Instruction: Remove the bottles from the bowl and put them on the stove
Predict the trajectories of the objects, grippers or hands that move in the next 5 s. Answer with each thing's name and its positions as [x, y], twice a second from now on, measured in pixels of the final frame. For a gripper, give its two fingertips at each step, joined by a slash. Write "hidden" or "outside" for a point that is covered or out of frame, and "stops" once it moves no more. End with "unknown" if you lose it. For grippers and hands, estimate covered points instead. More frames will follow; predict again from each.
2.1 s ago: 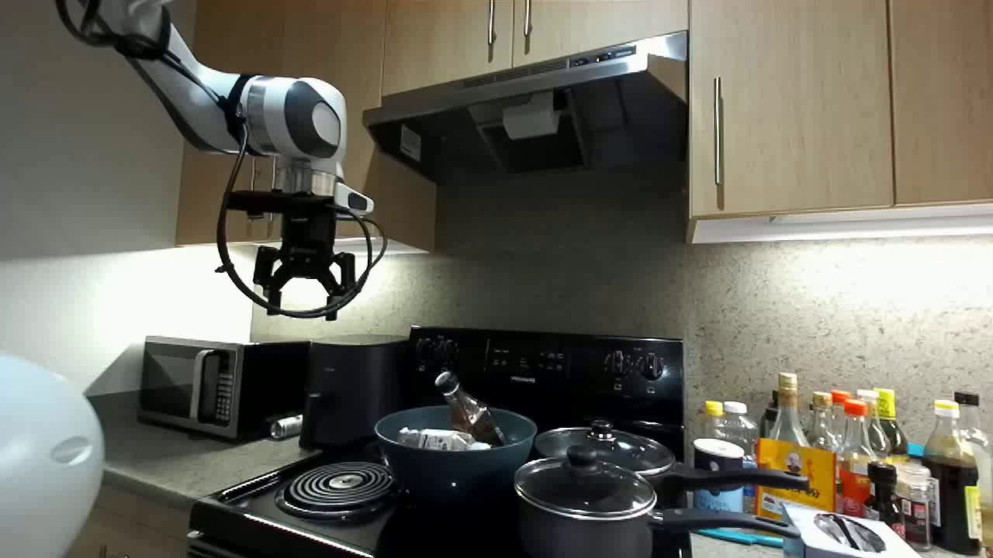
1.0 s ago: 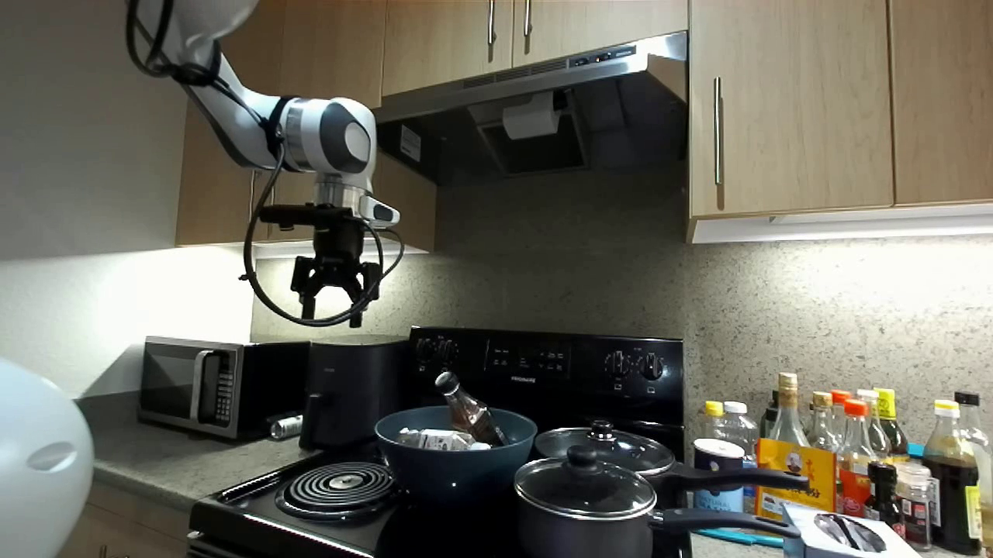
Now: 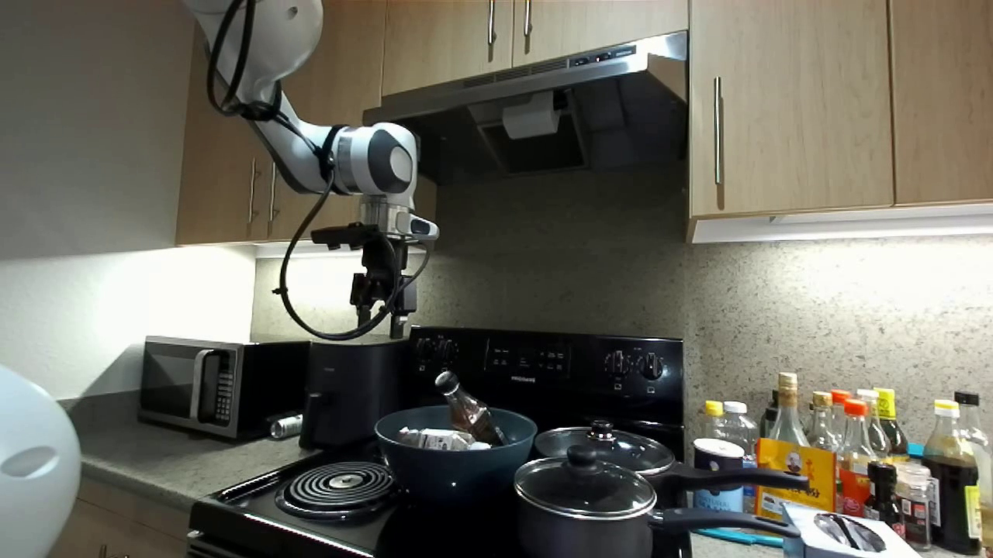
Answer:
brown bottle with black cap: [478, 425] [478, 425] [478, 425] [478, 425] [478, 425] [478, 425] [477, 425] [475, 424] [472, 421] [462, 400] [444, 366]
gripper: [395, 338]/[366, 332] [432, 362]/[409, 360] [448, 376]/[425, 373] [464, 386]/[441, 384] [468, 397]/[455, 396] [464, 393]/[448, 392] [455, 381]/[432, 383] [450, 387]/[433, 388] [445, 391]/[434, 391] [447, 364]/[436, 363] [443, 305]/[434, 304]

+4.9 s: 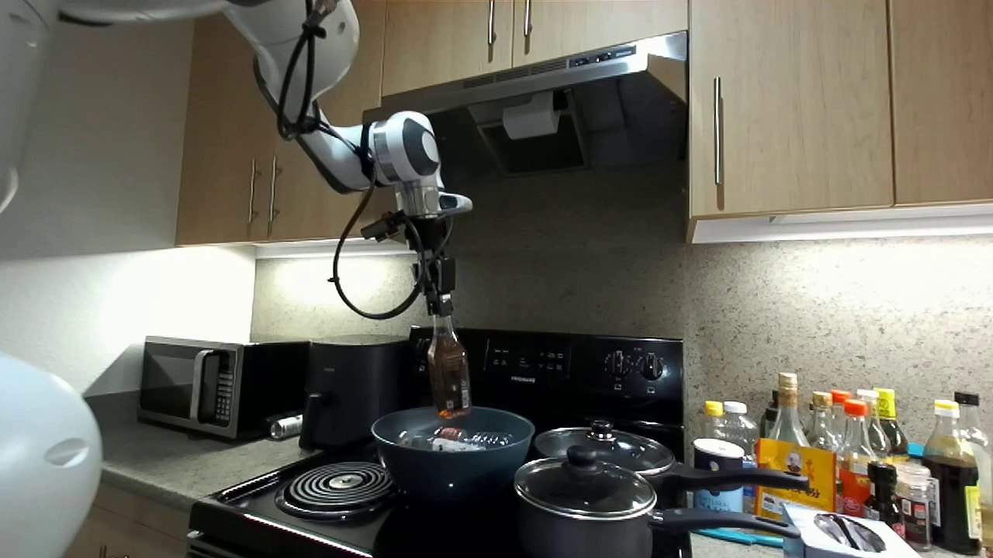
brown bottle with black cap: [448, 366] [433, 366] [415, 386] [401, 420] [413, 456] [439, 483] [459, 498] [469, 499] stops
gripper: [446, 315]/[436, 315] [435, 298]/[426, 298] [415, 322]/[409, 322] [401, 336]/[400, 336] [421, 378]/[424, 373] [435, 411]/[440, 405] [454, 418]/[461, 412] [461, 416]/[469, 410] [454, 384]/[463, 374] [408, 341]/[406, 333] [419, 349]/[411, 342]

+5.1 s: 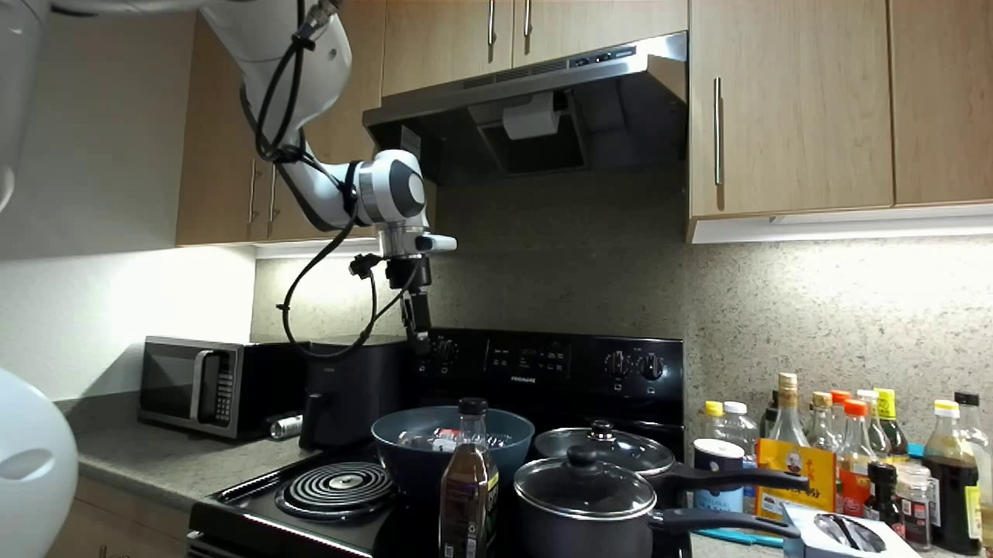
clear water bottle with red label: [462, 442] [462, 442] [462, 442] [462, 442] [462, 442] [462, 442] [462, 442] [462, 443] [461, 442] [457, 425] [438, 358]
gripper: [424, 352]/[415, 346] [443, 366]/[434, 360] [421, 384]/[422, 375] [434, 410]/[444, 400] [452, 424]/[463, 413] [460, 439]/[470, 429] [460, 441]/[468, 435] [460, 439]/[464, 436] [460, 437]/[462, 436] [455, 417]/[455, 417] [434, 348]/[435, 348]

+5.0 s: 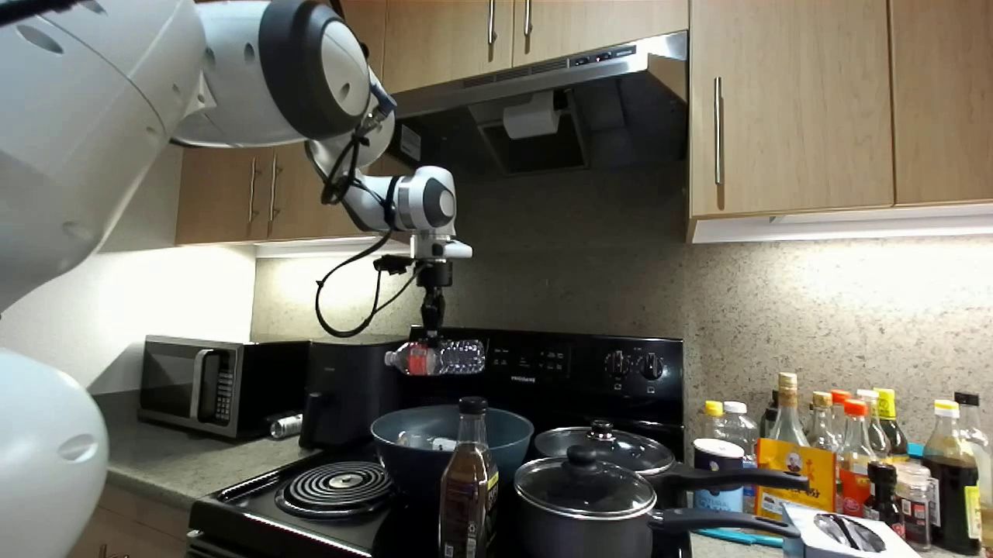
clear water bottle with red label: [438, 358] [381, 349] [347, 371] [327, 389] [317, 396] [308, 423] [324, 434] [335, 432] [344, 434] [349, 446] [356, 451]
gripper: [434, 348]/[435, 348] [382, 337]/[382, 337] [339, 356]/[338, 356] [332, 376]/[331, 376] [320, 381]/[319, 381] [314, 409]/[313, 409] [332, 420]/[330, 420] [343, 418]/[343, 418] [352, 416]/[350, 416] [373, 398]/[366, 397] [410, 365]/[411, 358]

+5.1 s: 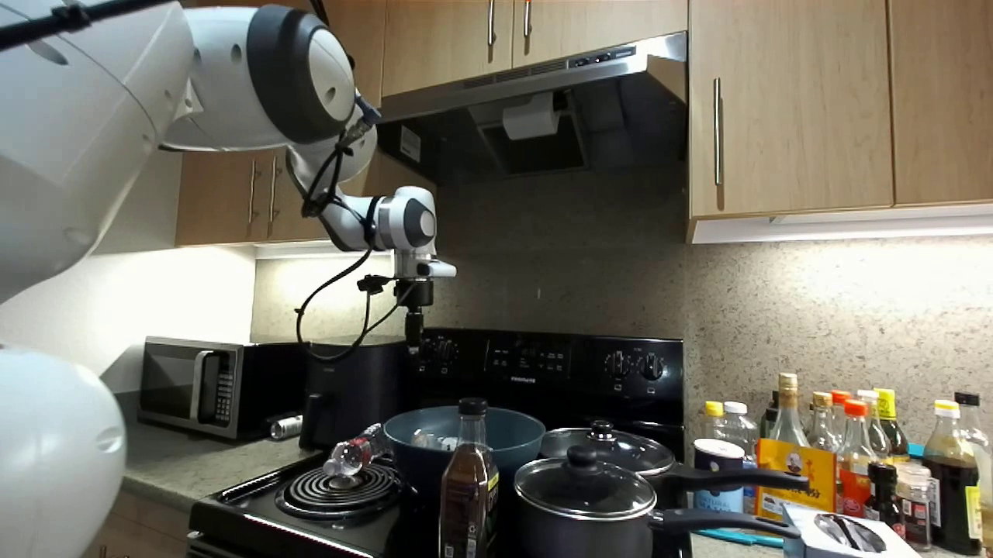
tea bottle with white cap and label: [459, 451] [459, 451] [459, 451] [459, 451] [459, 451] [460, 451] [464, 448] [466, 448] [465, 442] [459, 400] [432, 354]
gripper: [414, 365]/[416, 357] [421, 379]/[440, 368] [415, 380]/[438, 368] [418, 407]/[441, 395] [425, 435]/[451, 425] [427, 444]/[453, 437] [440, 442]/[464, 435] [444, 456]/[467, 448] [449, 463]/[464, 458] [448, 414]/[460, 409] [420, 362]/[432, 359]

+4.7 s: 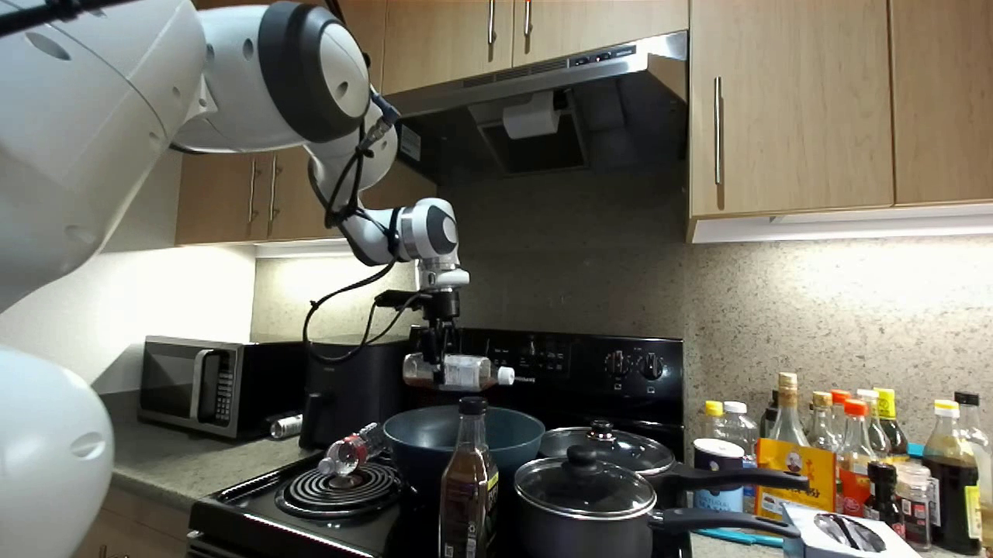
tea bottle with white cap and label: [455, 372] [416, 341] [410, 343] [387, 368] [369, 407] [352, 445] [353, 474] [375, 482] [380, 484] [376, 489] [373, 493]
gripper: [441, 384]/[453, 380] [401, 351]/[413, 350] [398, 352]/[411, 350] [368, 380]/[383, 379] [319, 417]/[339, 415] [298, 452]/[323, 452] [329, 485]/[355, 481] [353, 491]/[376, 485] [355, 489]/[386, 480] [354, 476]/[391, 466] [341, 420]/[374, 410]

